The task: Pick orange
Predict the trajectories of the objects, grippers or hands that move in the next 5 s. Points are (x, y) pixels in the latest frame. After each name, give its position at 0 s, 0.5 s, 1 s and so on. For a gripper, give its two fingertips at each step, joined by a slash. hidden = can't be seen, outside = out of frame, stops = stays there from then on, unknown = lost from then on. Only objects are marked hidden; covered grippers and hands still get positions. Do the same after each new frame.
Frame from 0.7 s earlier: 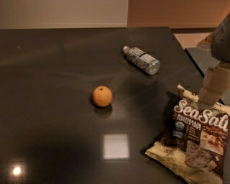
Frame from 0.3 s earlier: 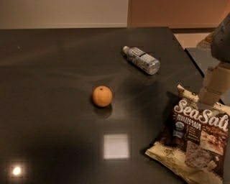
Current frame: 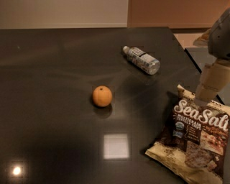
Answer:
orange: (102, 96) (102, 96) (102, 96) (102, 96) (102, 96) (102, 96) (102, 96) (102, 96) (103, 96) (104, 96) (107, 87)
robot gripper: (200, 105)/(194, 44) (181, 101)/(173, 44) (165, 102)/(155, 48) (149, 105)/(138, 54) (134, 107)/(123, 58) (126, 112)/(114, 64) (117, 117)/(105, 69) (109, 119)/(98, 75) (106, 112)/(98, 81) (106, 105)/(101, 87) (109, 97)/(104, 78)

